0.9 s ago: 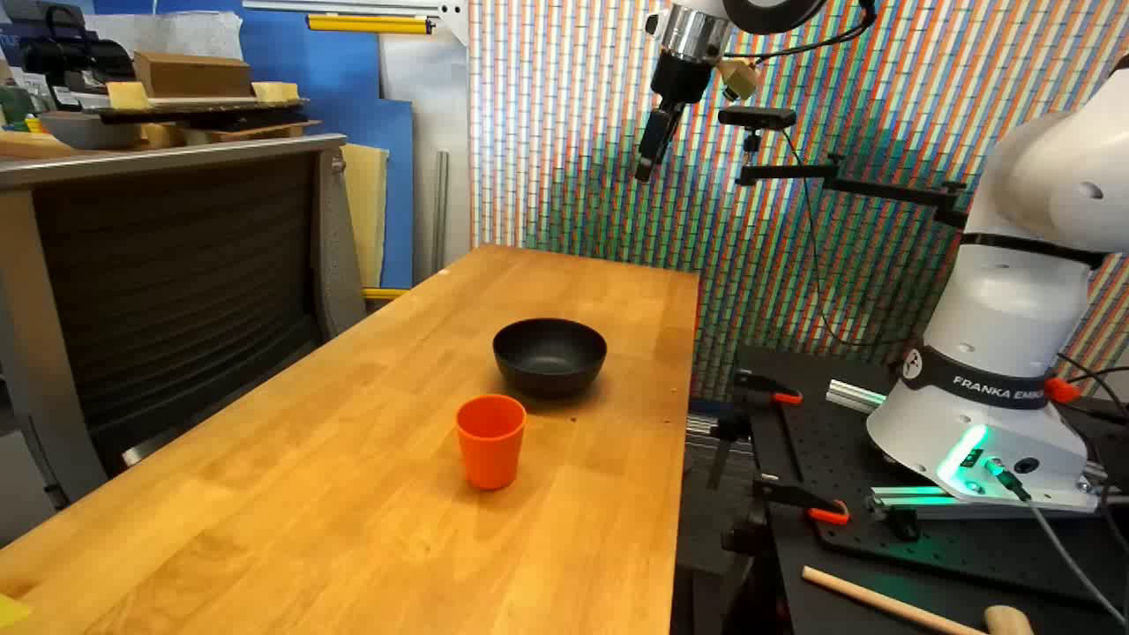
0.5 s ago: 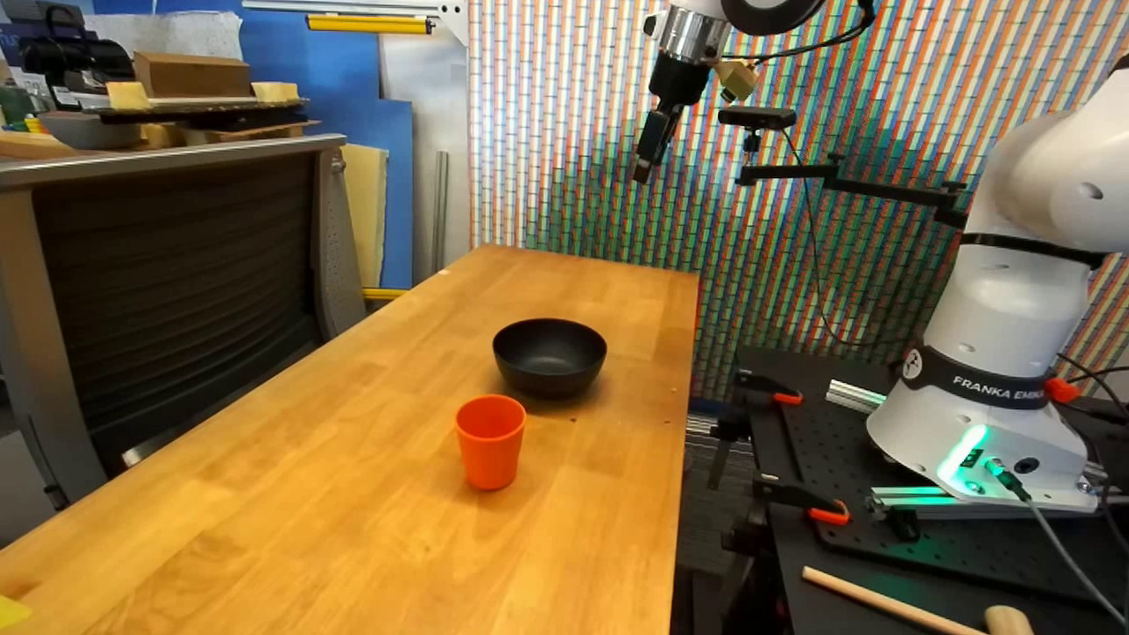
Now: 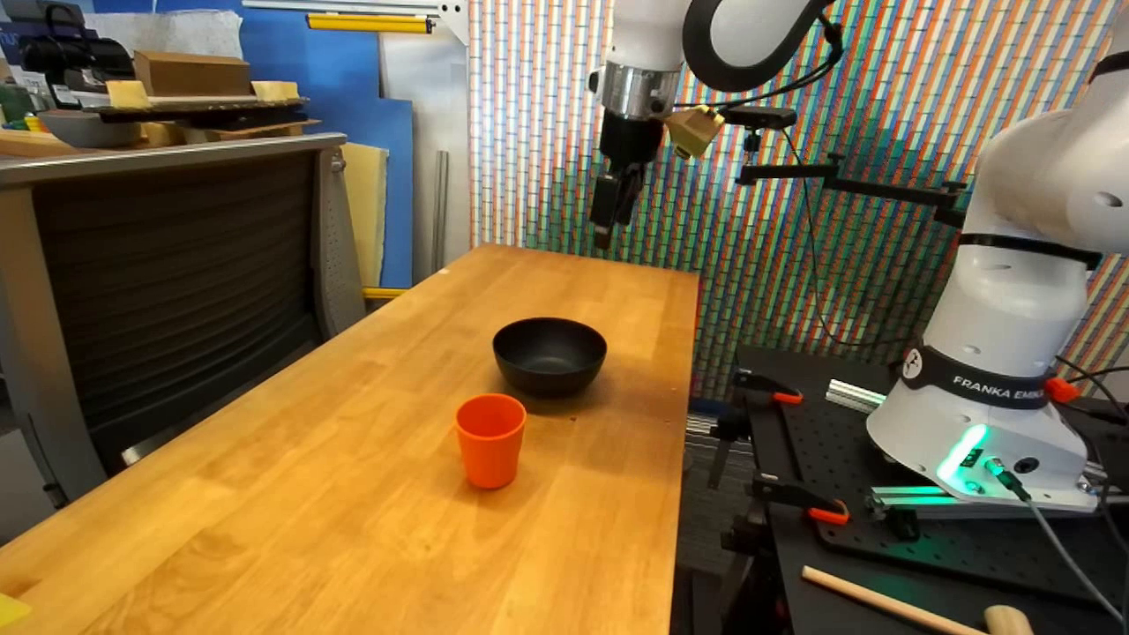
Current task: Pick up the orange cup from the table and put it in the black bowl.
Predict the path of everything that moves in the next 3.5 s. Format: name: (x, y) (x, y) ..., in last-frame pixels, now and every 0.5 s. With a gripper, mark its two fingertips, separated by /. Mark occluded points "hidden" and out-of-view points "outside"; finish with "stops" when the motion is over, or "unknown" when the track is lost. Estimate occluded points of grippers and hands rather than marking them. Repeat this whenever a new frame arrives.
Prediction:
orange cup: (490, 441) (490, 441) (490, 441) (490, 438) (498, 410) (528, 335) (546, 309) (549, 356)
gripper: (620, 225)/(601, 249) (565, 298)/(548, 336) (532, 357)/(518, 404) (504, 409)/(496, 441) (495, 397)/(494, 400) (507, 280)/(506, 282) (575, 311)/(574, 313) (560, 347)/(556, 351)

